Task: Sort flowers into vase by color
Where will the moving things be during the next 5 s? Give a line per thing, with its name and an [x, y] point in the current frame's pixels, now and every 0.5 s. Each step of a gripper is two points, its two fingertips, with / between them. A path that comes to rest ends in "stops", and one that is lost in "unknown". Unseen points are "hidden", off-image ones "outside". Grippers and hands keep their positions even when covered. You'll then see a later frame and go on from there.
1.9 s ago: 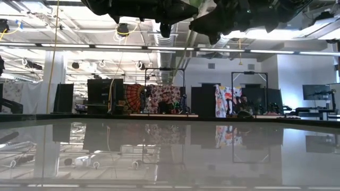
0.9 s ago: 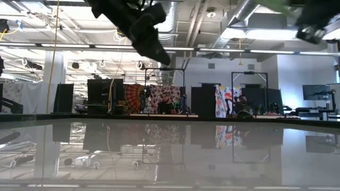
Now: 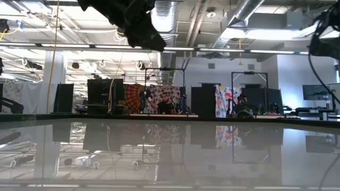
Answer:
robot's left gripper: [164, 50]/[166, 46] [171, 39]/[174, 34] [174, 35]/[177, 28] [173, 37]/[176, 30] [172, 39]/[175, 32] [171, 40]/[174, 34] [171, 39]/[175, 32] [171, 39]/[174, 33] [165, 48]/[167, 43] [137, 28]/[137, 23] [119, 42]/[120, 39]
robot's right gripper: outside outside outside outside outside outside outside outside outside [279, 61]/[281, 61] [227, 50]/[227, 50]

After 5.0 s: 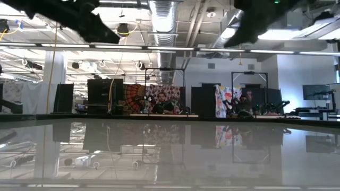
robot's left gripper: [119, 42]/[120, 39] [101, 59]/[101, 55] [100, 67]/[99, 61] [99, 69]/[97, 61] [99, 71]/[97, 64] [99, 70]/[97, 65] [99, 72]/[98, 67] [101, 65]/[101, 60] [89, 91]/[90, 87] stops
robot's right gripper: [227, 50]/[227, 50] [232, 48]/[232, 48] [241, 59]/[241, 59] [241, 68]/[241, 68] [254, 64]/[254, 64] [262, 64]/[262, 64] [258, 61]/[258, 62] stops

